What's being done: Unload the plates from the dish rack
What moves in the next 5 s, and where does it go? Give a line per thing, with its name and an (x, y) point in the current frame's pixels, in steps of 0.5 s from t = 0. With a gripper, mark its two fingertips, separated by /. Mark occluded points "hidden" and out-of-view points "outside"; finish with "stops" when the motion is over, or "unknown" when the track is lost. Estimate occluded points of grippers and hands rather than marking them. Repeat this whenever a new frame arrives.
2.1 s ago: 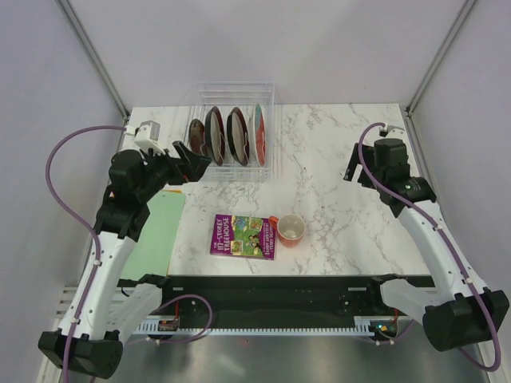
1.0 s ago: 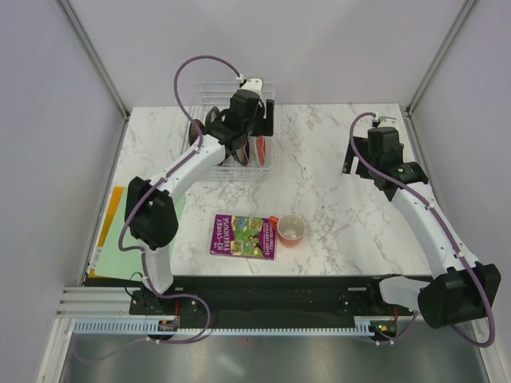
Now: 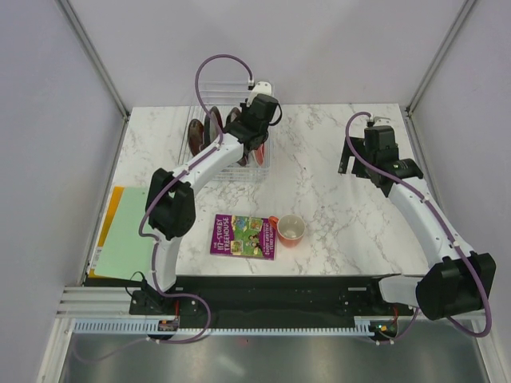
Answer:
red and teal plate: (258, 136) (257, 134) hidden hidden (268, 158) (271, 173) (278, 167) (286, 160) (297, 151) (316, 141) (331, 133)
robot's left gripper: (248, 122)/(249, 122) (247, 120)/(249, 120) (256, 113)/(257, 114) (243, 102)/(245, 103) (252, 149)/(253, 150) (251, 153)/(252, 153) (257, 141)/(258, 140) (265, 146)/(266, 146) (266, 141)/(266, 141) (244, 116)/(263, 113) (221, 119)/(246, 118)
robot's right gripper: (343, 165)/(372, 169) (343, 165)/(371, 170) (343, 165)/(371, 169) (327, 153)/(352, 157) (307, 135)/(325, 138) (317, 149)/(335, 154) (311, 158)/(327, 163) (305, 152)/(311, 156) (311, 153)/(311, 153) (352, 131)/(352, 131) (351, 135)/(352, 135)

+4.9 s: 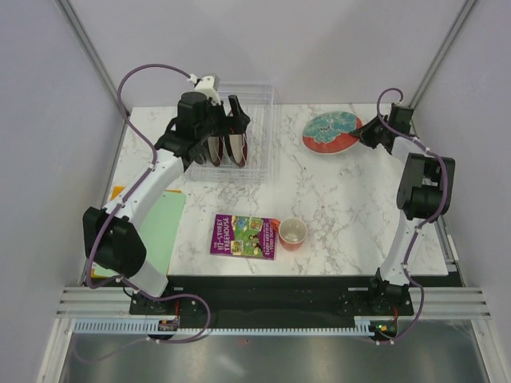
cream plate with dark red rim: (236, 137) (236, 137) (236, 137) (236, 137) (236, 137) (236, 138) (237, 135) hidden (264, 124) (275, 150) (272, 148)
robot's left gripper: (224, 120)/(248, 119) (208, 118)/(235, 119) (209, 123)/(236, 126) (217, 119)/(241, 123) (219, 125)/(240, 129) (226, 127)/(227, 127) (231, 122)/(233, 123) (229, 107)/(231, 107) (238, 105)/(241, 105) (263, 141)/(265, 141) (243, 130)/(244, 129)
robot's right gripper: (352, 134)/(352, 134) (349, 128)/(351, 131) (352, 134)/(365, 147) (365, 132)/(383, 144) (369, 134)/(387, 147) (367, 140)/(386, 152) (365, 146)/(384, 158) (365, 144)/(384, 156) (334, 135)/(350, 142) (312, 129)/(325, 134) (311, 139)/(324, 145)

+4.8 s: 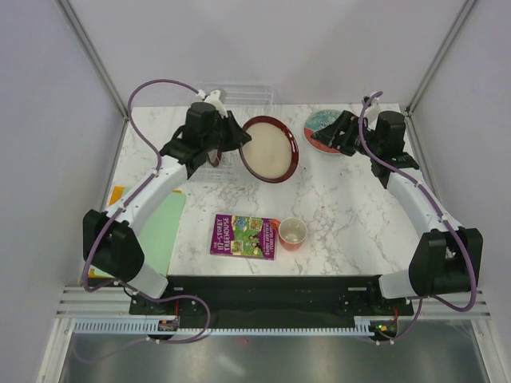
cream plate with dark red rim: (269, 149) (277, 146) (281, 143) (305, 133) (322, 126) (330, 124) (332, 126) (333, 129) stops
robot's left gripper: (248, 137)/(250, 137) (254, 133)/(256, 132) (258, 134)/(260, 134) (253, 134)/(270, 129) (222, 119)/(248, 119) (204, 119)/(232, 120) (199, 121)/(228, 123) (197, 124)/(225, 125) (194, 127)/(222, 129) (201, 126)/(215, 127) (202, 127)/(202, 127)
robot's right gripper: (312, 136)/(326, 141) (308, 139)/(319, 145) (304, 142)/(304, 142) (314, 142)/(314, 142) (351, 122)/(351, 122) (353, 124)/(353, 124) (350, 122)/(355, 128) (347, 128)/(361, 138) (368, 115)/(386, 125) (364, 128)/(382, 138) (362, 135)/(380, 144)

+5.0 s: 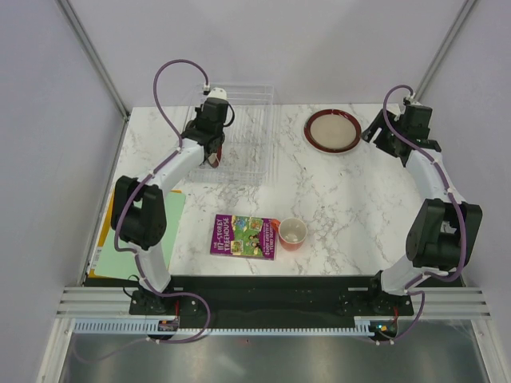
cream plate with dark red rim: (212, 137) (216, 132) hidden (263, 138) (274, 146) (276, 147) (281, 146) (285, 147) (319, 130) (335, 125) (335, 126)
robot's left gripper: (202, 127)/(203, 127) (205, 117)/(205, 117) (208, 109)/(209, 109) (234, 112)/(234, 112) (257, 135)/(258, 135) (253, 136)/(253, 136) (259, 137)/(259, 137) (244, 132)/(262, 127) (212, 121)/(238, 119) (191, 123)/(220, 123) (188, 126)/(217, 126)
robot's right gripper: (362, 135)/(380, 145) (363, 134)/(381, 143) (355, 131)/(373, 140) (320, 130)/(334, 136) (308, 137)/(321, 142) (305, 143)/(317, 149) (298, 147)/(302, 150) (305, 148)/(305, 148) (351, 120)/(352, 121) (353, 127)/(355, 129) (349, 123)/(357, 134)

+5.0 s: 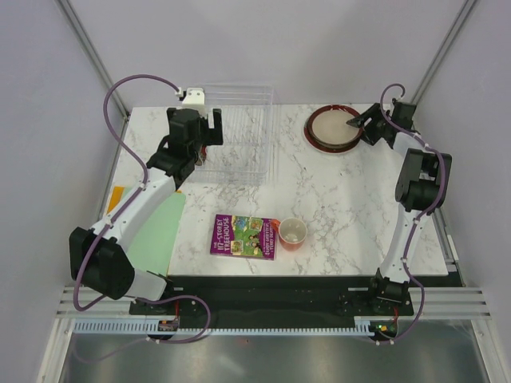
small red floral plate: (196, 143) (196, 143) (196, 143) (196, 143) (196, 143) (196, 143) (200, 142) hidden (228, 118) (257, 135) (281, 140)
robot's left gripper: (188, 126)/(217, 126) (181, 128)/(210, 130) (180, 129)/(203, 131) (175, 136)/(195, 136) (183, 136)/(196, 136) (186, 135)/(189, 135) (190, 135)/(190, 135) (188, 124)/(188, 124) (198, 110)/(198, 110) (239, 136)/(239, 136) (261, 135)/(261, 135)
robot's right gripper: (348, 123)/(357, 134) (362, 118)/(380, 129) (366, 119)/(385, 130) (361, 129)/(380, 140) (359, 133)/(378, 144) (358, 132)/(377, 143) (358, 134)/(376, 145) (357, 132)/(376, 142) (336, 132)/(355, 138) (305, 143)/(318, 147) (288, 148)/(294, 149)

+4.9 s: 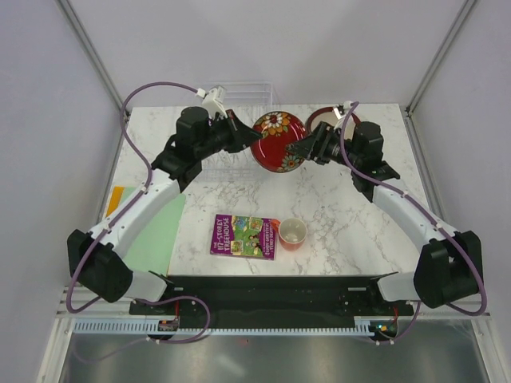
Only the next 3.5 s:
small red floral plate: (279, 141) (294, 133) (338, 117) (334, 119) (332, 122) stops
robot's left gripper: (260, 134)/(260, 134) (238, 137)/(257, 135) (194, 146)/(220, 144) (183, 163)/(212, 162) (182, 162)/(211, 161) (181, 165)/(211, 165) (178, 168)/(208, 169) unknown
robot's right gripper: (287, 147)/(296, 150) (309, 138)/(309, 138) (350, 123)/(350, 123) (344, 126)/(344, 126) (338, 122)/(351, 135) (351, 128)/(375, 135) (347, 167)/(377, 169) unknown

